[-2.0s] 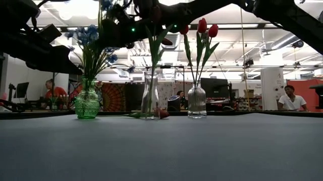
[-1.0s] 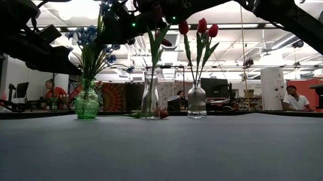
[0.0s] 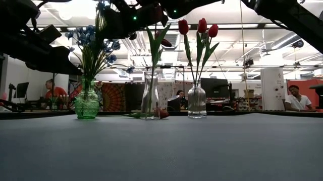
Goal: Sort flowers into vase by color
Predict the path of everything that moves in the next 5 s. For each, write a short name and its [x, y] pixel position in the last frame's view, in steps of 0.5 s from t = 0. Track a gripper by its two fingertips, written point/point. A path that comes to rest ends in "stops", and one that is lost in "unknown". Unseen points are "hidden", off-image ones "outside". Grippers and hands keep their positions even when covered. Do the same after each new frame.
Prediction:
blue flower stem: [98, 37] [97, 38] [96, 38] [96, 39] [97, 39] [97, 39] [97, 40] [97, 40] [97, 40] [96, 43] [95, 48]
robot's left gripper: [72, 72]/[81, 73] [72, 72]/[81, 73] [72, 72]/[81, 73] [68, 78]/[78, 79] [73, 77]/[84, 77] [80, 80]/[90, 80] [85, 83]/[95, 84] [86, 86]/[96, 87] [89, 88]/[97, 90] stops
robot's right gripper: [99, 34]/[100, 34] [98, 33]/[99, 33] [98, 36]/[98, 36] [99, 37]/[99, 37] [99, 39]/[99, 39] [99, 39]/[99, 39] [99, 39]/[100, 39] [100, 39]/[100, 39] [100, 39]/[100, 39] [100, 38]/[100, 38] [97, 43]/[97, 43]

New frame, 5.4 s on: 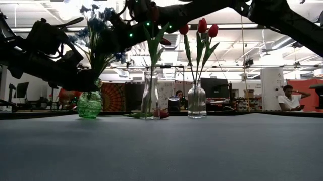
blue flower stem: [94, 52] [94, 52] [93, 53] [92, 54] [91, 55] [91, 55] [91, 55] [91, 55] [92, 56] [92, 57] [89, 56]
robot's left gripper: [90, 89]/[97, 90] [90, 89]/[97, 90] [89, 89]/[98, 90] [86, 91]/[96, 93] [84, 90]/[94, 92] [83, 88]/[94, 89] [84, 87]/[94, 88] [81, 90]/[91, 91] [75, 89]/[85, 92] [77, 83]/[86, 85] [78, 73]/[86, 73]
robot's right gripper: [95, 49]/[96, 49] [95, 49]/[97, 49] [95, 45]/[100, 45] [97, 41]/[103, 42] [97, 38]/[104, 40] [96, 38]/[103, 40] [95, 37]/[102, 39] [99, 39]/[106, 40] [102, 36]/[109, 38] [105, 31]/[112, 34] [107, 26]/[114, 30]

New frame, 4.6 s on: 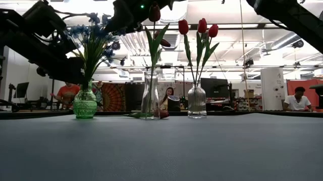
robot's left gripper: [78, 82]/[87, 84] [79, 71]/[87, 70] [81, 65]/[89, 64] [80, 73]/[87, 72] [77, 77]/[86, 77] [69, 86]/[78, 84] [60, 84]/[69, 80] [52, 76]/[61, 71] [43, 68]/[50, 58] [2, 54]/[10, 35] outside
robot's right gripper: [106, 29]/[113, 33] [107, 26]/[114, 29] [111, 19]/[118, 23] [111, 18]/[118, 23] [111, 18]/[118, 23] [111, 18]/[118, 23] [111, 17]/[118, 23] [117, 13]/[126, 20] [121, 7]/[129, 14] [129, 3]/[136, 11] outside

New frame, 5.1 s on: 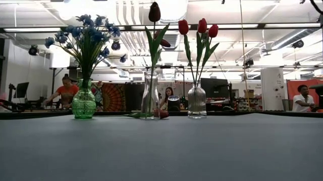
robot's left gripper: outside outside outside outside [102, 71]/[102, 76] [102, 70]/[112, 78] [107, 102]/[116, 111] [120, 115]/[124, 123] [119, 109]/[121, 117] [118, 110]/[118, 118] [115, 106]/[114, 115]
robot's right gripper: outside outside [197, 57]/[194, 57] [179, 93]/[187, 89] [182, 97]/[191, 93] [181, 97]/[190, 93] [186, 101]/[192, 95] [186, 101]/[193, 96] [186, 100]/[193, 95] [186, 102]/[192, 98] [189, 110]/[191, 105]

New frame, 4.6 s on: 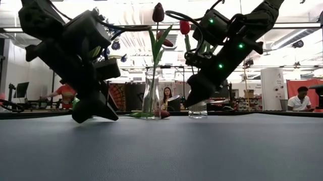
robot's left gripper: [117, 110]/[117, 118] [114, 104]/[113, 113] [111, 105]/[111, 113] [96, 105]/[97, 112] [93, 106]/[93, 113] [92, 106]/[93, 113] [94, 104]/[95, 112] stops
robot's right gripper: [187, 104]/[193, 100] [185, 106]/[187, 101] [179, 103]/[180, 93] [174, 112]/[173, 99] [170, 112]/[169, 99] [169, 112]/[168, 100] [169, 113]/[168, 102] [169, 114]/[168, 102] [169, 114]/[168, 103] [169, 115]/[169, 104] [168, 123]/[167, 111]

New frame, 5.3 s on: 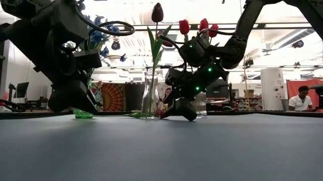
dark red tulip: [138, 115] [138, 115] [138, 115] [138, 115] [138, 115] [138, 115] [139, 115] [141, 115] [143, 115] [145, 115] [147, 116]
robot's right gripper: [167, 116]/[167, 105] [169, 119]/[167, 109] [167, 117]/[167, 110] [166, 115]/[166, 110] [166, 114]/[166, 111] [166, 114]/[166, 112] [168, 116]/[168, 114] [171, 116]/[171, 114] [173, 116]/[173, 114] [173, 116]/[172, 114] [176, 116]/[176, 114]

